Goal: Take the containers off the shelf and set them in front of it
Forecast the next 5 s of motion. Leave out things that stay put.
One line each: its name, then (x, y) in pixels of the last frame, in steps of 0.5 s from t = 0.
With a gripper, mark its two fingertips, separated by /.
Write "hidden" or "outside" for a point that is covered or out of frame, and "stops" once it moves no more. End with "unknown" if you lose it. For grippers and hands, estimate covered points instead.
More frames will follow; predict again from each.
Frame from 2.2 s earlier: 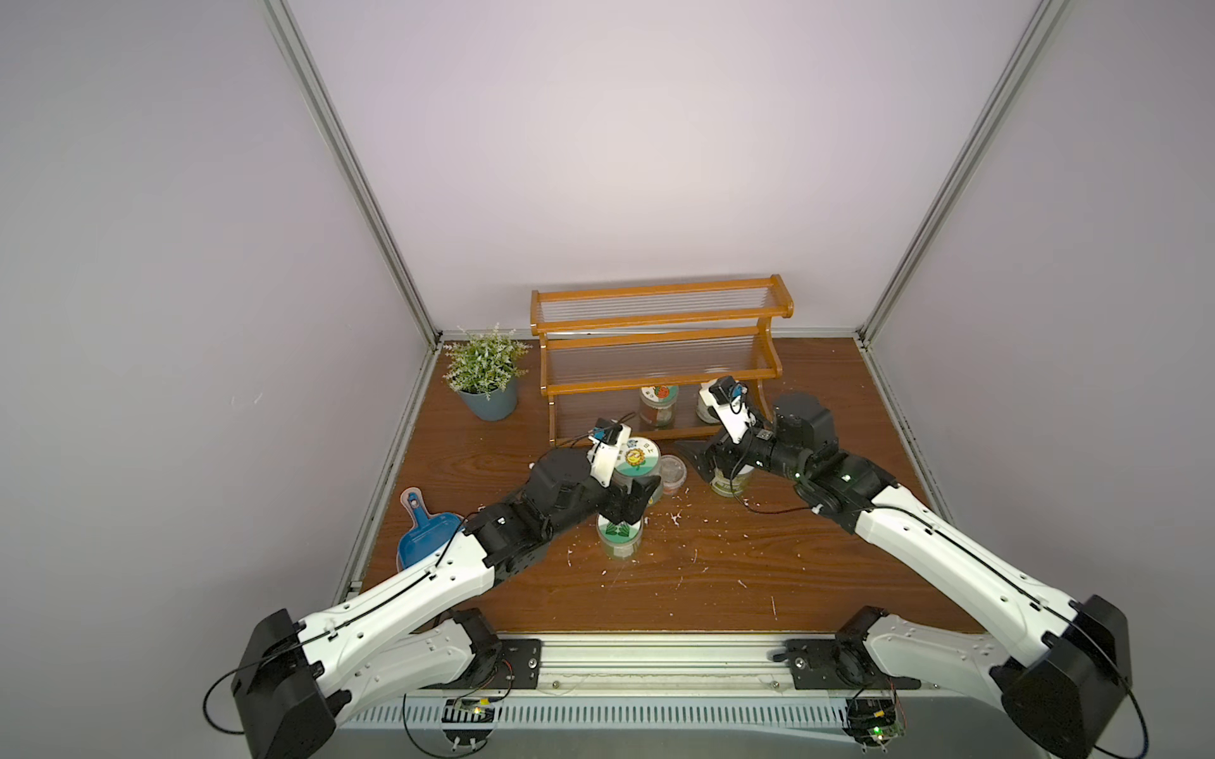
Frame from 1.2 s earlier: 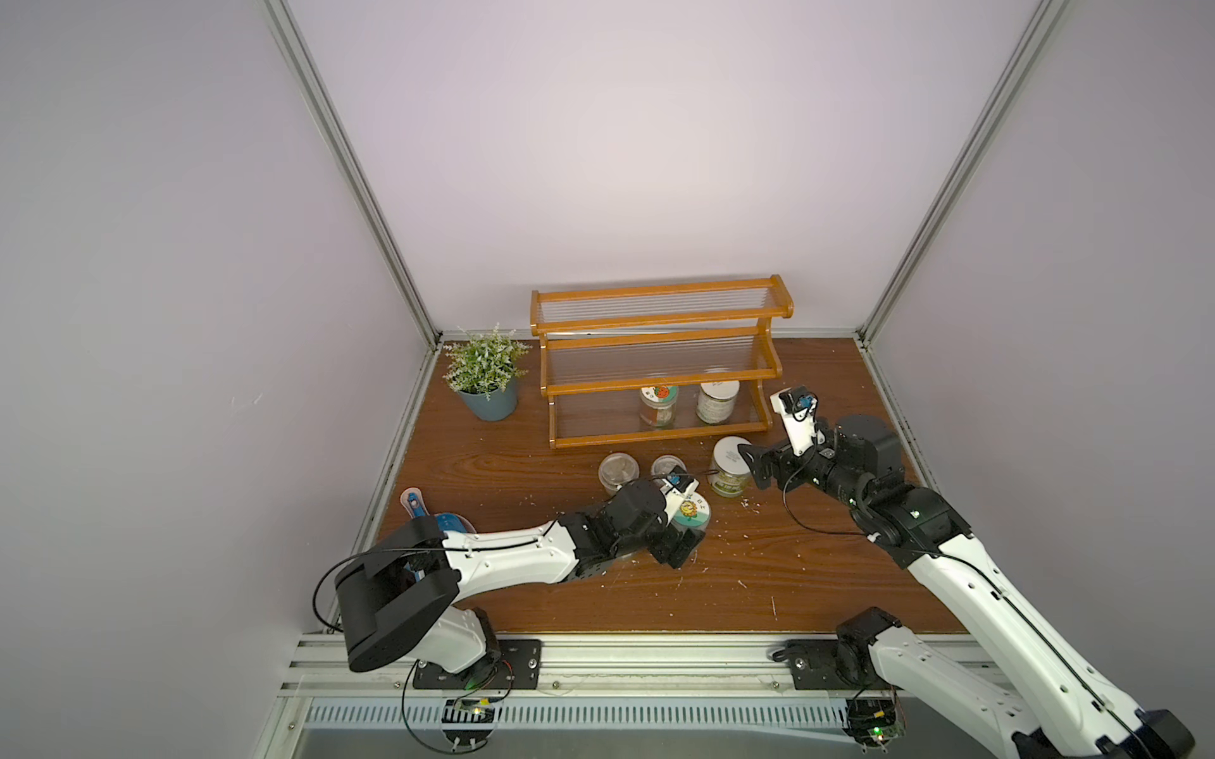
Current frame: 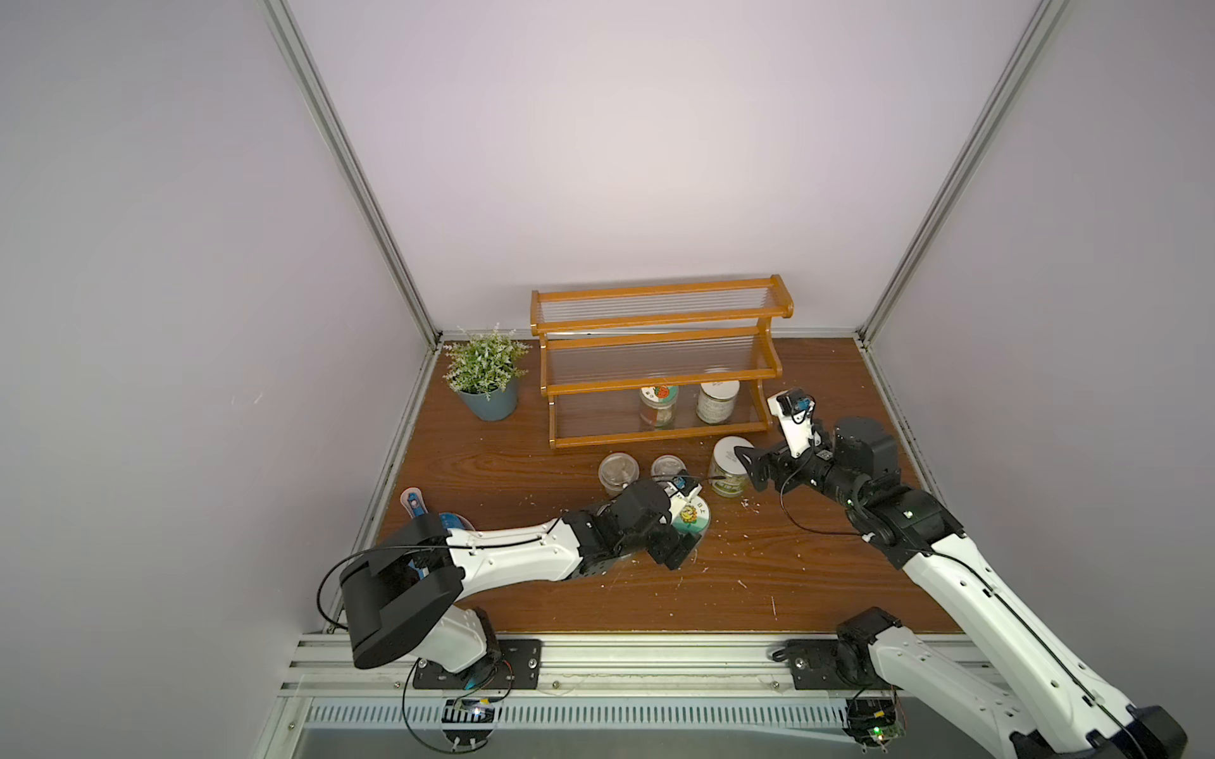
robot's left gripper: (669, 503)/(700, 536) (666, 505)/(695, 536) (660, 498)/(694, 535) (630, 431)/(671, 453) (630, 405)/(670, 417) (638, 402)/(676, 414) (639, 390)/(675, 403) (646, 384)/(680, 399) (648, 384)/(678, 398) (643, 396)/(673, 411) (651, 398)/(682, 416)

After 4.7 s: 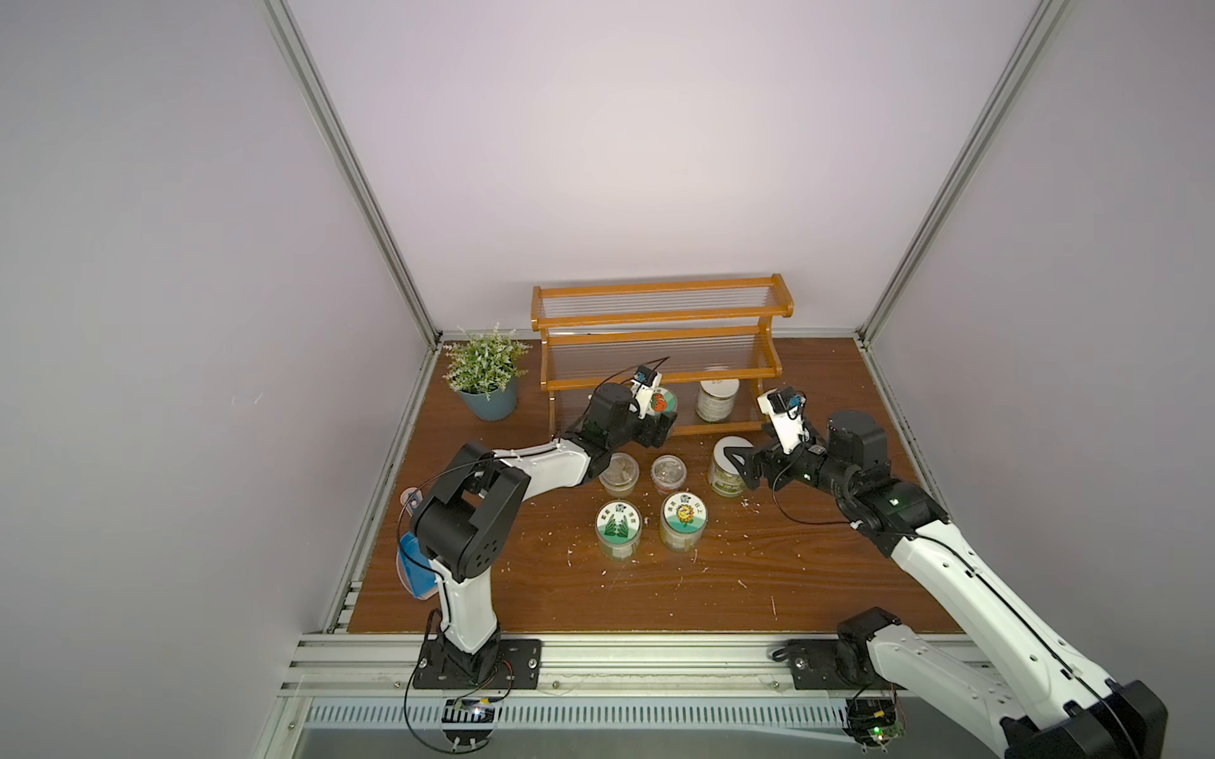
jar with orange-picture lid: (657, 412) (666, 421) (694, 481) (736, 500) (752, 509) stops
robot's left gripper: (646, 399)/(676, 415) (654, 406)/(685, 427) (684, 466)/(713, 499) (726, 478)/(752, 512) (744, 486)/(768, 521) (745, 492)/(766, 528) (740, 488)/(763, 530) (725, 470)/(750, 513) (653, 447)/(686, 479) (634, 443)/(669, 471) (631, 447)/(666, 475)
robot's right gripper: (726, 450)/(761, 428) (726, 451)/(762, 429) (744, 444)/(785, 427) (777, 447)/(826, 437) (798, 448)/(850, 438) (791, 463)/(840, 450) (790, 464)/(838, 451) (781, 461)/(826, 448) (737, 453)/(774, 444) (713, 413)/(750, 405) (703, 396)/(738, 388)

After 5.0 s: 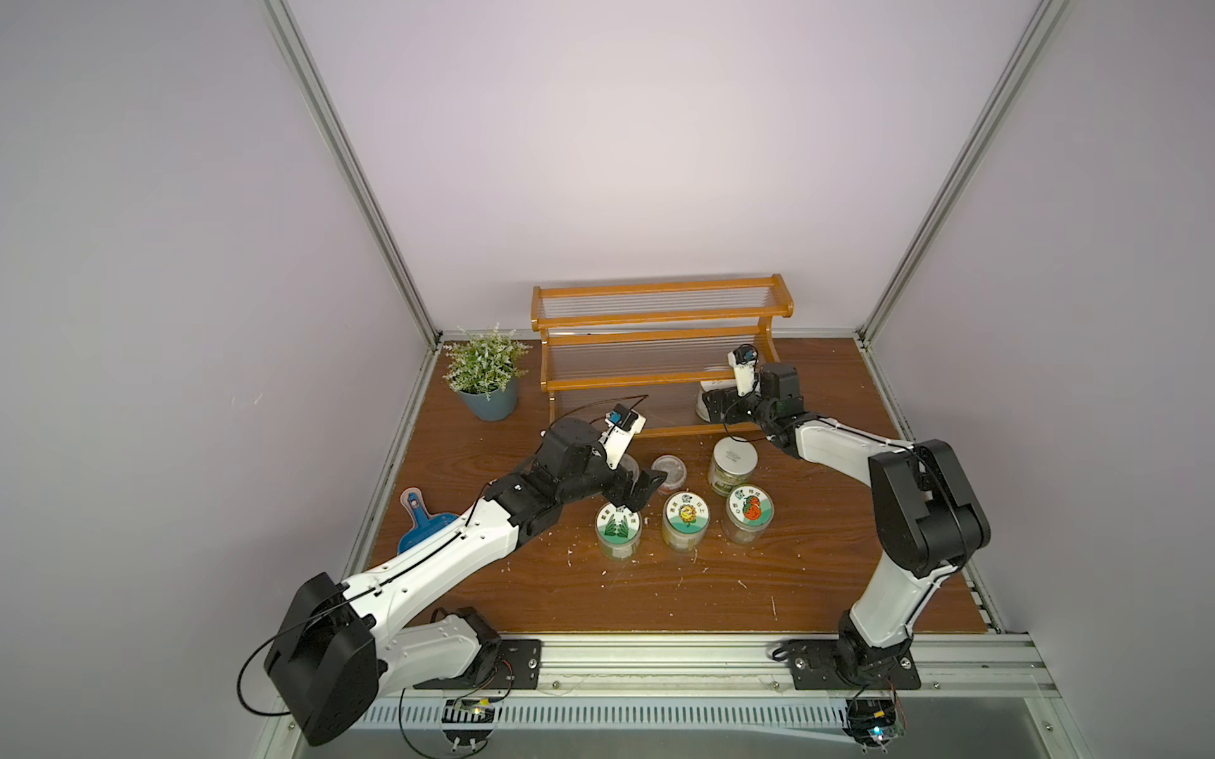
white jar with white lid: (718, 395) (715, 393) (707, 399) (694, 417) (685, 465) (651, 569) (634, 591) (626, 587) stops
robot's left gripper: (631, 447)/(666, 475) (629, 447)/(664, 474) (628, 448)/(663, 476) (622, 449)/(658, 476) (602, 440)/(641, 462) (597, 438)/(636, 459) (596, 440)/(635, 460) (594, 442)/(634, 461) (593, 442)/(632, 462) (581, 436)/(623, 453) (523, 424)/(570, 427)
robot's right gripper: (703, 396)/(738, 388) (694, 390)/(728, 382) (692, 398)/(724, 387) (674, 418)/(704, 398) (677, 483)/(700, 445) (642, 609)/(647, 554) (630, 618)/(637, 566) (619, 612)/(629, 562) (623, 612)/(635, 558) (639, 585)/(653, 531) (709, 456)/(748, 432)

